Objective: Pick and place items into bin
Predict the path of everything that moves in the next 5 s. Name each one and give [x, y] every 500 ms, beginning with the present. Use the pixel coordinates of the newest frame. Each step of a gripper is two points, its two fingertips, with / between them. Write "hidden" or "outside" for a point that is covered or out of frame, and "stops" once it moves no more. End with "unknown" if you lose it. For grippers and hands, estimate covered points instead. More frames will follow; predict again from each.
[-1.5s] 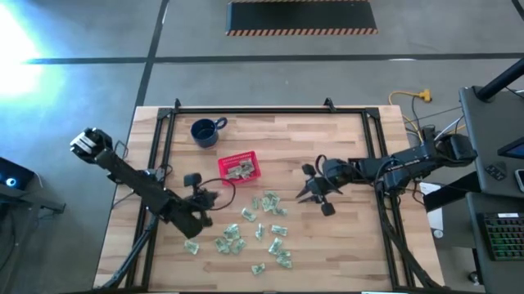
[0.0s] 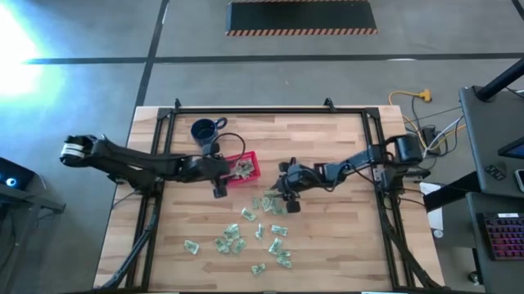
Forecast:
small green packet: [271, 194] [270, 194] [269, 193] [266, 186] [251, 167] [243, 166] stops
robot's left gripper: [234, 164]/[235, 174] [229, 176]/[231, 187] [228, 183]/[229, 193] [220, 196]/[221, 206] [221, 202]/[223, 212] [224, 205]/[225, 215] [239, 207]/[239, 217] [246, 205]/[246, 214] stops
robot's right gripper: [272, 196]/[271, 189] [273, 197]/[272, 192] [272, 194]/[272, 193] [269, 183]/[269, 183] [256, 167]/[256, 167] [249, 172]/[248, 166] [262, 174]/[261, 165] [278, 179]/[277, 171] [281, 180]/[280, 173] stops

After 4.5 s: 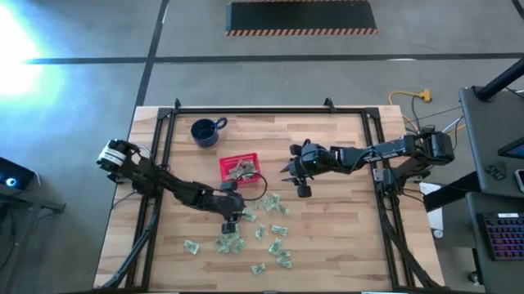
small green packet: [249, 216] [249, 216] [249, 216] [249, 215] [248, 212] [243, 179] [243, 172] stops
robot's left gripper: [246, 207]/[246, 213] [245, 206]/[245, 216] [248, 210]/[247, 220] [246, 211]/[245, 217] [246, 213]/[246, 213] [234, 177]/[234, 177] [232, 168]/[233, 175] [232, 169]/[234, 178] [231, 173]/[234, 182] stops
robot's right gripper: [281, 180]/[280, 174] [281, 180]/[280, 173] [282, 180]/[281, 174] [284, 181]/[283, 175] [284, 182]/[283, 175] [284, 181]/[283, 175] [283, 184]/[281, 177] [282, 199]/[280, 193] [285, 213]/[281, 207] [284, 213]/[282, 207] [283, 209]/[283, 208]

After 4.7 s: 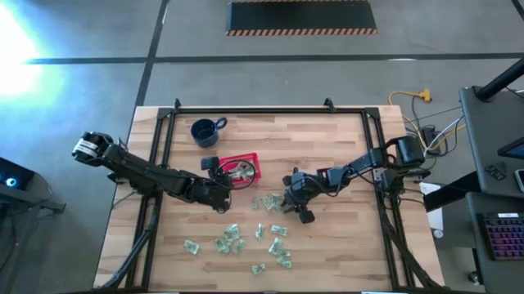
small green packet: [282, 208] [282, 206] [263, 187] [246, 167] stops
small green packet: [230, 231] [230, 231] [230, 231] [230, 231] [230, 231] [230, 231] [230, 231] [229, 228] [227, 224] [233, 183] [239, 172]
robot's left gripper: [231, 173]/[234, 182] [231, 174]/[234, 184] [230, 182]/[232, 192] [228, 194]/[229, 204] [227, 195]/[229, 206] [229, 217]/[229, 227] [229, 225]/[228, 235] [226, 228]/[226, 234] [225, 223]/[225, 224] [230, 178]/[230, 178] [230, 167]/[230, 169]
robot's right gripper: [284, 211]/[282, 206] [284, 208]/[284, 208] [264, 187]/[264, 186] [247, 169]/[247, 168] [246, 171]/[245, 164] [261, 190]/[258, 182] [270, 196]/[267, 190] [272, 195]/[270, 190] [272, 194]/[270, 190] [273, 194]/[272, 191] [278, 196]/[277, 193]

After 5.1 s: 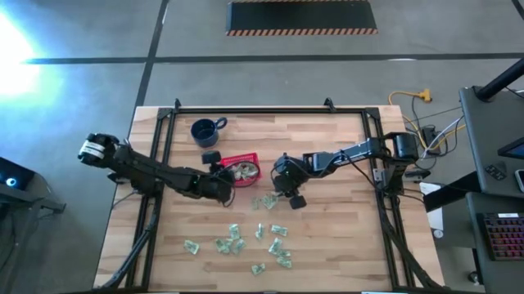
small green packet: [273, 200] [273, 200] [272, 199] [272, 198] [266, 189] [256, 174] [249, 166] stops
small green packet: [267, 203] [267, 203] [266, 201] [266, 200] [265, 197] [263, 195] stops
robot's left gripper: [230, 167]/[231, 169] [231, 163]/[234, 171] [232, 163]/[234, 171] [231, 160]/[234, 169] [231, 167]/[233, 175] [230, 184]/[232, 193] [228, 199]/[228, 209] [216, 220]/[215, 229] [200, 243]/[200, 252] [193, 246]/[193, 255] [194, 243]/[194, 252]
robot's right gripper: [278, 197]/[277, 193] [275, 201]/[273, 195] [278, 199]/[275, 192] [277, 195]/[277, 195] [280, 187]/[280, 187] [262, 169]/[262, 169] [254, 164]/[254, 163] [258, 173]/[256, 165] [261, 187]/[259, 180] stops

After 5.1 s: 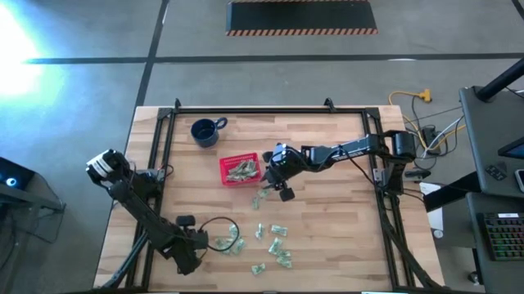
small green packet: hidden hidden [219, 193] [236, 174] [248, 169] stops
robot's left gripper: [194, 243]/[194, 252] [198, 242]/[198, 242] [223, 207]/[223, 207] [228, 166]/[228, 166] [237, 165]/[237, 167] [237, 162]/[238, 171] [234, 169]/[236, 179] [233, 172]/[235, 182] stops
robot's right gripper: [263, 188]/[261, 183] [264, 188]/[262, 184] [272, 190]/[270, 186] [279, 196]/[277, 193] [282, 198]/[280, 196] [272, 198]/[270, 195] [267, 193]/[265, 188] [267, 191]/[265, 184] [268, 192]/[265, 183] [266, 193]/[265, 183] [270, 192]/[269, 187]

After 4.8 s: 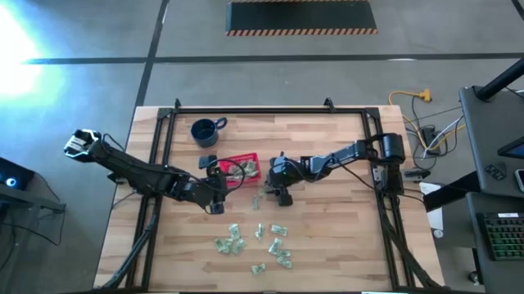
small green packet: [263, 192] [270, 188] [260, 178] [245, 169] stops
small green packet: [234, 231] [234, 231] [234, 231] [234, 231] [234, 231] [234, 231] [234, 232] [234, 233] [236, 224] [237, 213] [239, 197]
robot's left gripper: [233, 174]/[234, 185] [232, 175]/[234, 186] [225, 184]/[227, 194] [224, 192]/[225, 202] [227, 194]/[228, 205] [234, 218]/[232, 228] [235, 224]/[233, 234] [232, 226]/[231, 233] [232, 229]/[231, 229] [235, 201]/[235, 201] [230, 169]/[230, 169]
robot's right gripper: [268, 193]/[267, 184] [275, 188]/[275, 187] [264, 175]/[264, 175] [248, 166]/[248, 166] [247, 169]/[246, 162] [272, 186]/[270, 180] [282, 190]/[280, 185] [283, 191]/[281, 186] stops

